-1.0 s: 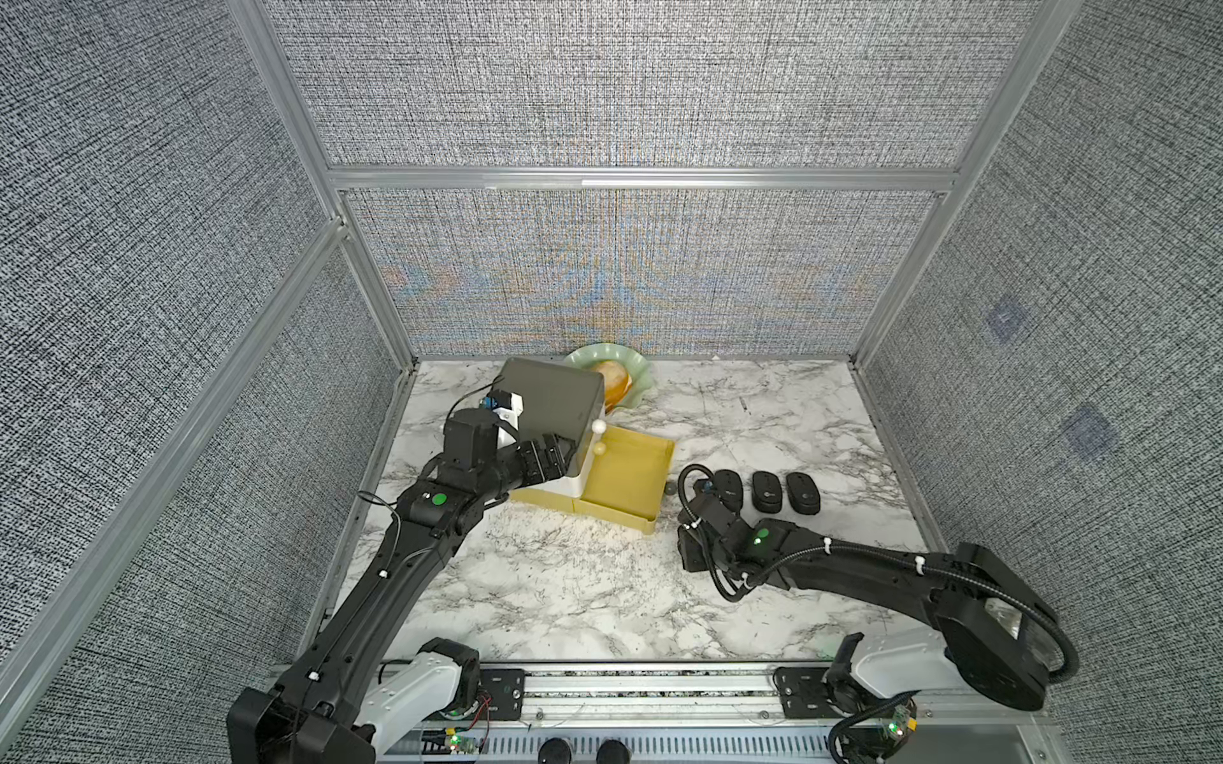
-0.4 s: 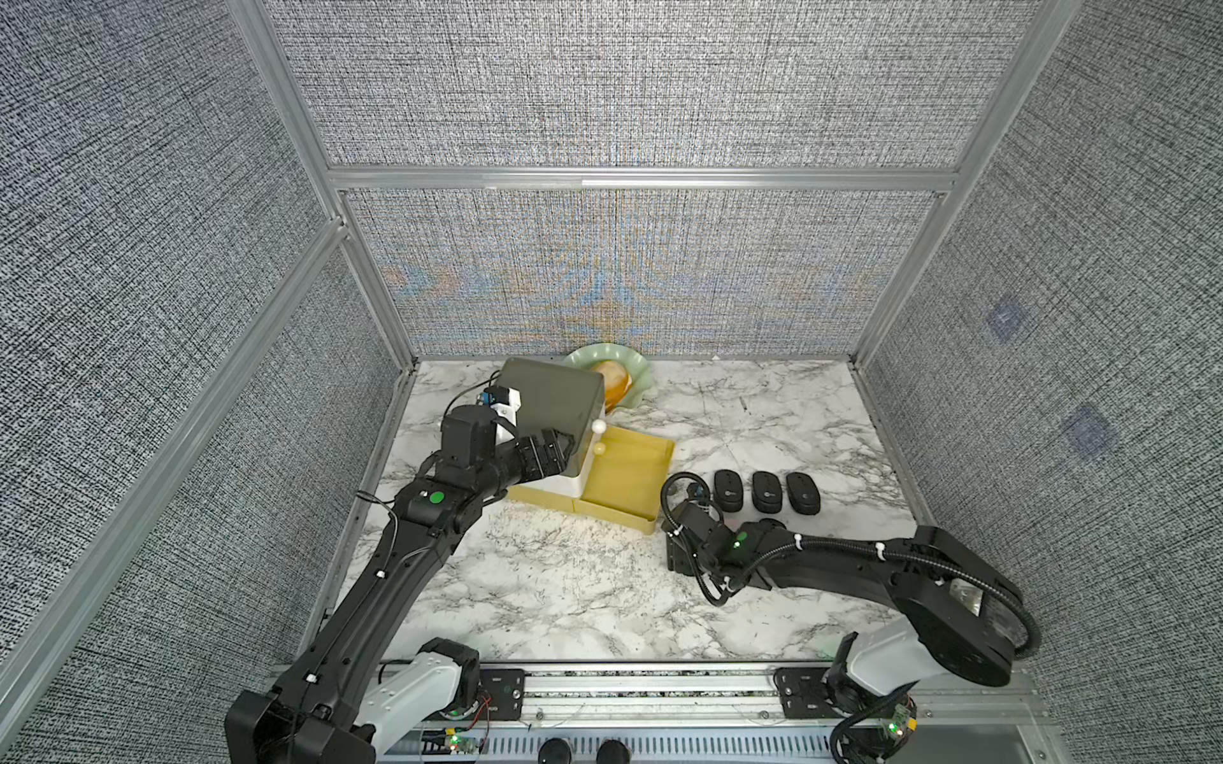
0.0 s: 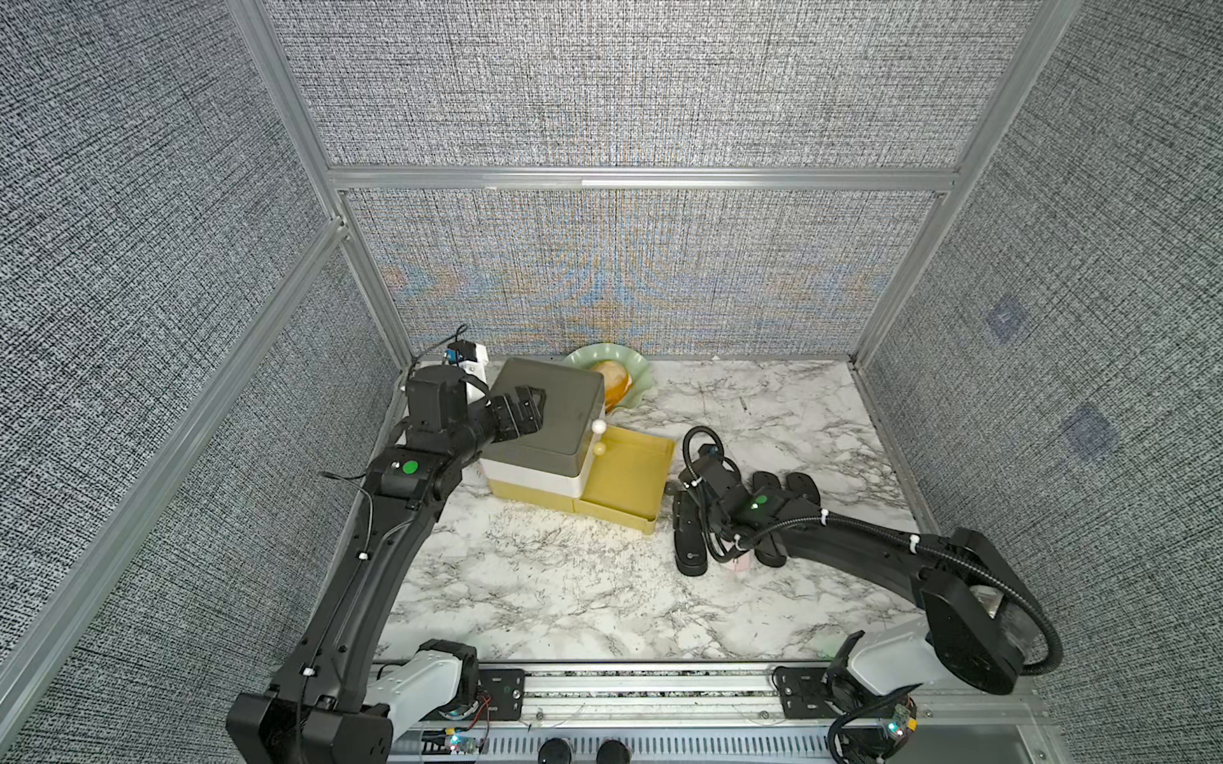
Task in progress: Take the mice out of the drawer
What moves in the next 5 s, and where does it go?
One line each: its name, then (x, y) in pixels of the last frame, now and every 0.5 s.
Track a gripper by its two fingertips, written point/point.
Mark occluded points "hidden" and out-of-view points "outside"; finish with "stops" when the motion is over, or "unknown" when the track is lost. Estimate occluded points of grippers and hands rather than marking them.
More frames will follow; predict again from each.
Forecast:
yellow drawer: (623, 478) (623, 478) (583, 468) (561, 465) stops
robot's left gripper: (496, 404)/(544, 394) (472, 401)/(517, 386) (492, 412)/(529, 400) (494, 421)/(530, 409) (464, 402)/(510, 387) (378, 506)/(427, 476) (419, 481)/(468, 467) (438, 470)/(488, 465) (438, 466)/(488, 463) (448, 469)/(498, 470) (451, 459)/(500, 461)
robot's right gripper: (674, 507)/(708, 508) (663, 493)/(688, 492) (629, 478)/(651, 477) (605, 474)/(624, 473) (640, 462)/(663, 463) (803, 458)/(855, 474) (813, 475)/(861, 490) (792, 461)/(838, 469) stops

